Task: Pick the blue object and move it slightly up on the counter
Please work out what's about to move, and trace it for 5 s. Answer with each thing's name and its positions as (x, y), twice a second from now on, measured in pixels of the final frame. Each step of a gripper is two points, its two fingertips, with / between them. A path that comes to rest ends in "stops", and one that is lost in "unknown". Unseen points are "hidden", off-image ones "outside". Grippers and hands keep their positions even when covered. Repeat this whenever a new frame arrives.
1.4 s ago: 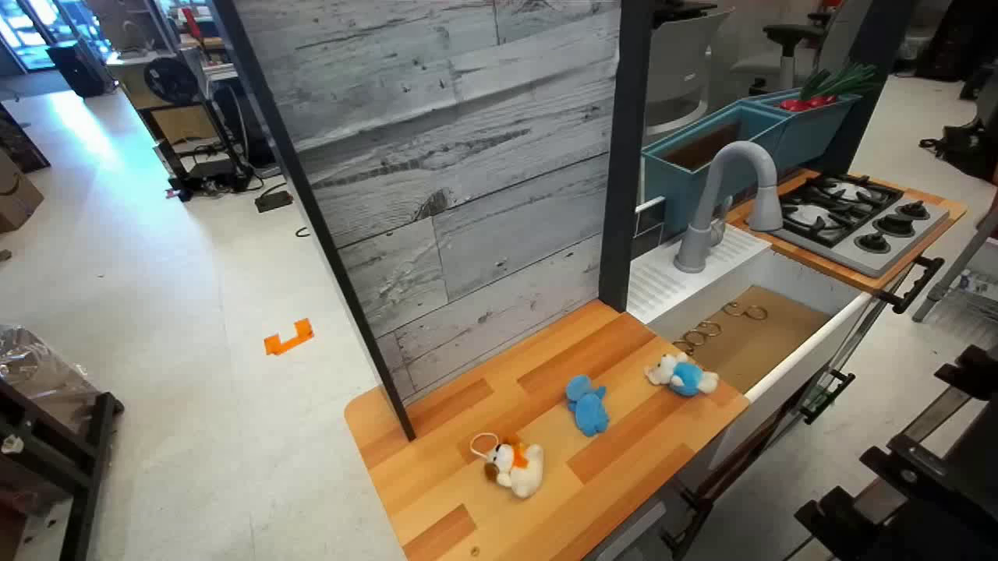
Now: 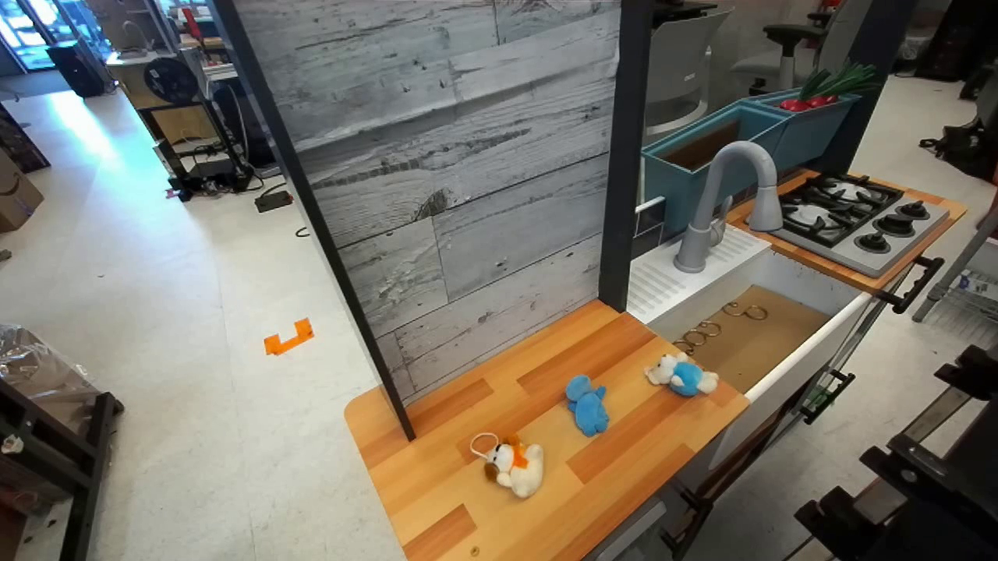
gripper: outside outside outside outside outside (948, 221)/(897, 277) (785, 259)/(741, 312) (737, 299)/(699, 349) (723, 332)/(693, 383) (708, 349)/(683, 399) (694, 375)/(681, 405)

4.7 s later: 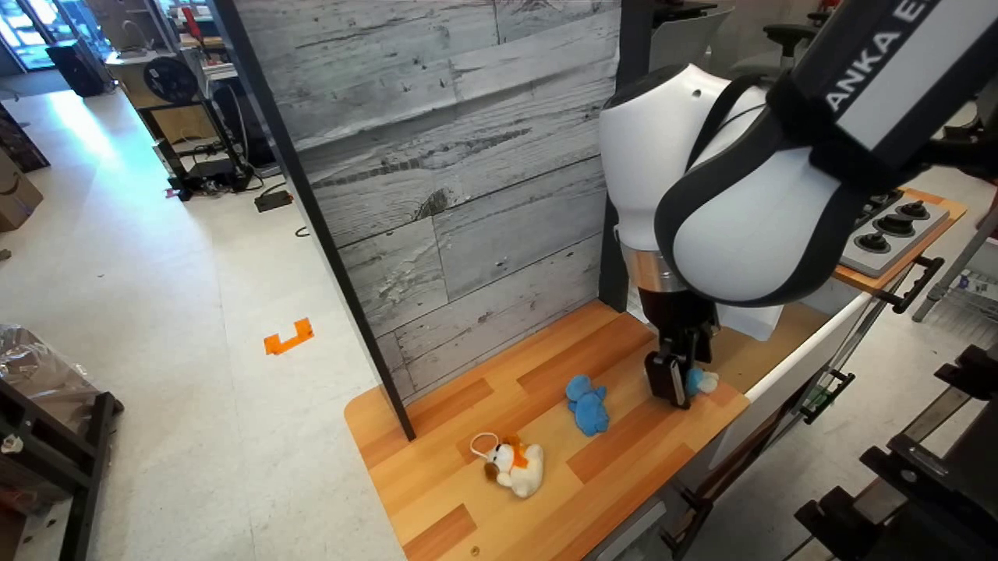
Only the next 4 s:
white teddy bear with blue shirt: (681, 376) (683, 375) (681, 371) (636, 348) (614, 307) (623, 313) (631, 322) (634, 330) (633, 333)
gripper: (702, 361)/(682, 404) (692, 381)/(685, 396) (689, 380)/(686, 388) (640, 354)/(637, 362) (622, 314)/(618, 321) (630, 320)/(627, 327) (639, 325)/(636, 333) (646, 313)/(632, 350) (659, 310)/(638, 362)

